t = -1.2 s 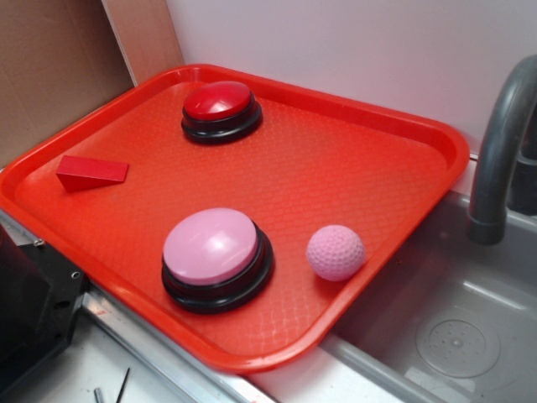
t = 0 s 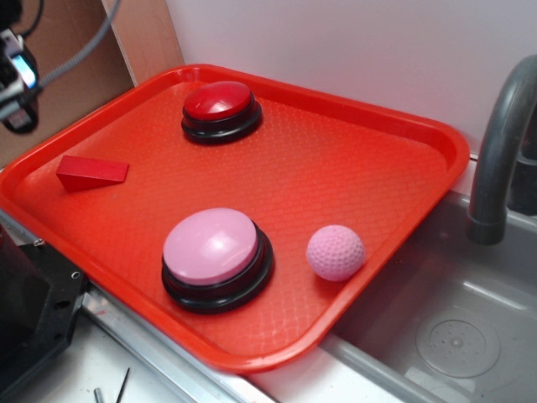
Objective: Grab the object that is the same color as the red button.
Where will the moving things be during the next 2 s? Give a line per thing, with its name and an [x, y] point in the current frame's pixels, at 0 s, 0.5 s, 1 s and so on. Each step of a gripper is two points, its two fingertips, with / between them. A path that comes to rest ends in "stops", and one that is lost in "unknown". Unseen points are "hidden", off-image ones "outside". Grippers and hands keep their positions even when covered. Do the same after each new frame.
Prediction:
red wedge block: [91, 172] [91, 172] [91, 171] [86, 158] [72, 125]
robot's right gripper: [42, 85]/[44, 118] [70, 136]/[71, 172] [94, 160]/[91, 195] [87, 149]/[86, 177] [59, 69]/[72, 90]

